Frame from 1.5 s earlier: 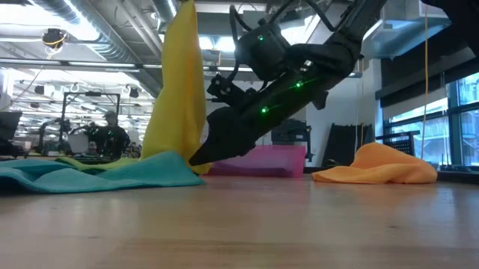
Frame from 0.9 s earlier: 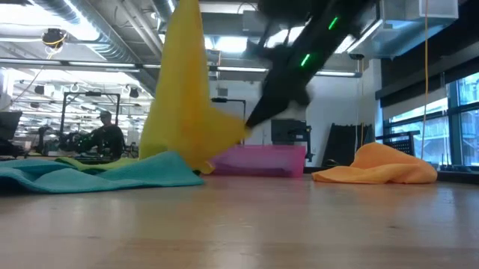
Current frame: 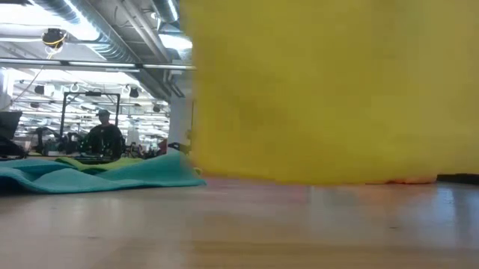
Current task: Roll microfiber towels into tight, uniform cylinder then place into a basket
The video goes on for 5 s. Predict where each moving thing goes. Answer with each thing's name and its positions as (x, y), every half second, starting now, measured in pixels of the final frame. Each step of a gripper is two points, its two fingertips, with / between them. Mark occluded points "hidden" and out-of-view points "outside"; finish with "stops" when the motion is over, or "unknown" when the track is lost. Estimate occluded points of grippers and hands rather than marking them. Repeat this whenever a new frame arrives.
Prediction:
yellow microfiber towel: (337, 67) (316, 99) (296, 131) (275, 123) (269, 88) (269, 67) (274, 132) (278, 158) (283, 158) (287, 158) (288, 158)
robot's left gripper: outside outside (202, 39)/(202, 39) (201, 42)/(201, 42) outside outside (190, 50)/(190, 50) (192, 83)/(192, 83) (185, 69)/(185, 69) (148, 119)/(148, 119) (125, 110)/(125, 110)
robot's right gripper: outside outside (368, 46)/(368, 46) (353, 59)/(353, 59) outside outside (371, 58)/(371, 58) (348, 87)/(348, 87) (373, 73)/(373, 73) (446, 89)/(446, 89) outside

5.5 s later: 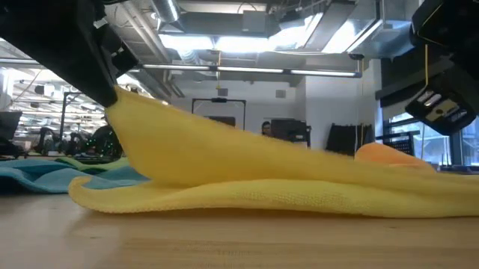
yellow microfiber towel: (277, 178) (284, 191) (286, 189) (290, 186) (296, 185) (296, 185) (296, 185) (296, 185) (299, 184) (301, 182) (301, 180)
robot's left gripper: (115, 105)/(113, 104) (131, 111)/(113, 101) (207, 157)/(207, 158) (230, 173)/(234, 174) (246, 157)/(251, 157) (299, 109)/(306, 102) (336, 158)/(347, 156) (317, 169)/(329, 170) (331, 175)/(343, 174) (307, 186)/(318, 188) (304, 187)/(314, 189)
robot's right gripper: outside (446, 109)/(419, 126) (388, 177)/(377, 180) (343, 186)/(343, 183) (356, 144)/(353, 145) (430, 174)/(423, 174) (419, 190)/(416, 191) (441, 167)/(434, 170) (429, 165)/(422, 169) (420, 168)/(414, 171) (460, 157)/(451, 162)

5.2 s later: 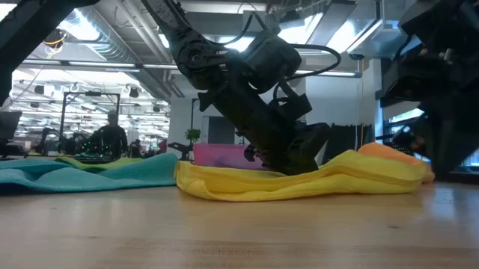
yellow microfiber towel: (301, 179) (301, 179) (298, 177) (296, 176) (298, 176) (296, 173) (295, 170) (294, 170) (298, 179) stops
robot's left gripper: (304, 187)/(315, 190) (305, 189)/(316, 191) (306, 188)/(316, 191) (305, 188)/(315, 190) (305, 188)/(315, 190) (305, 188)/(315, 190) (305, 188)/(316, 190) (306, 190)/(315, 194) (306, 190)/(315, 195) (294, 191)/(302, 197) (291, 190)/(299, 196)
robot's right gripper: (444, 168)/(437, 171) (415, 154)/(410, 154) (411, 190)/(402, 189) (417, 156)/(402, 162) (415, 177)/(403, 180) (414, 195)/(405, 196) (414, 130)/(414, 131) (408, 149)/(408, 149) (405, 182)/(405, 182) (438, 188)/(435, 189) (441, 181)/(437, 183)

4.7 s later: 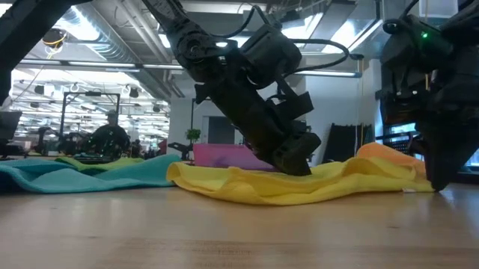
yellow microfiber towel: (299, 182) (296, 182) (295, 182) (293, 182) (292, 183) (287, 185) (286, 185) (267, 185) (261, 190) stops
robot's left gripper: (294, 191)/(302, 197) (290, 189)/(298, 196) (291, 189)/(299, 196) (291, 190)/(299, 196) (292, 190)/(300, 196) (297, 154)/(306, 158) (240, 163)/(248, 168) (229, 186)/(232, 190) (313, 196)/(331, 192) (335, 154)/(353, 141) (207, 137)/(207, 138)
robot's right gripper: (441, 189)/(437, 191) (428, 146)/(423, 149) (393, 175)/(392, 175) (383, 188)/(383, 188) (434, 184)/(433, 184) (377, 146)/(376, 146) (403, 179)/(401, 179) (383, 191)/(383, 191) (345, 179)/(345, 179) (356, 157)/(355, 157) (385, 112)/(383, 113)

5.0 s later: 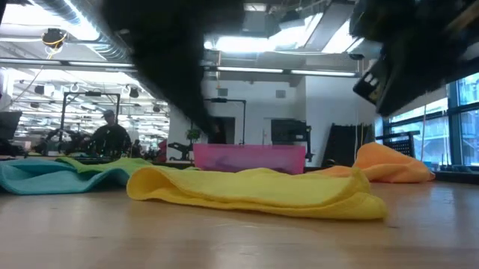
yellow microfiber towel: (260, 192) (260, 192) (260, 192) (262, 190) (265, 184) (268, 179) (281, 167) (301, 154) stops
robot's left gripper: (207, 137)/(207, 138) (139, 146)/(120, 155) (92, 191)/(61, 209) (107, 193)/(80, 210) (128, 189)/(109, 204) (154, 183)/(133, 197) (157, 169)/(131, 189) (188, 158)/(167, 181) (201, 177)/(186, 206) (206, 147)/(198, 178) (215, 135)/(219, 157)
robot's right gripper: (385, 112)/(383, 113) (381, 98)/(373, 101) (394, 122)/(350, 129) (417, 173)/(348, 162) (389, 250)/(329, 219) (347, 226)/(344, 224) (339, 103)/(338, 103) (328, 91)/(328, 91) (326, 103)/(325, 103) (318, 123)/(318, 123) (320, 131)/(320, 131)

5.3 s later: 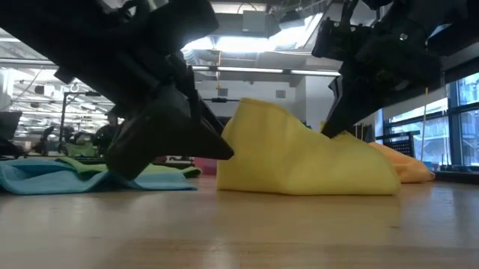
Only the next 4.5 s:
yellow microfiber towel: (301, 156) (302, 155) (302, 155) (308, 152) (313, 149) (318, 146) (334, 149) (323, 159) (321, 146) (320, 142)
robot's left gripper: (225, 134)/(232, 154) (242, 122)/(252, 140) (250, 111)/(261, 130) (250, 110)/(260, 125) (281, 55)/(281, 55) (245, 100)/(245, 100) (238, 92)/(238, 92) (235, 130)/(235, 130) (244, 107)/(244, 107) (262, 44)/(262, 44)
robot's right gripper: (324, 137)/(323, 137) (323, 137)/(323, 137) (325, 138)/(324, 138) (325, 138)/(324, 138) (329, 140)/(329, 140) (402, 131)/(400, 131) (415, 120)/(414, 120) (350, 130)/(350, 130) (369, 125)/(368, 125) (385, 113)/(384, 113)

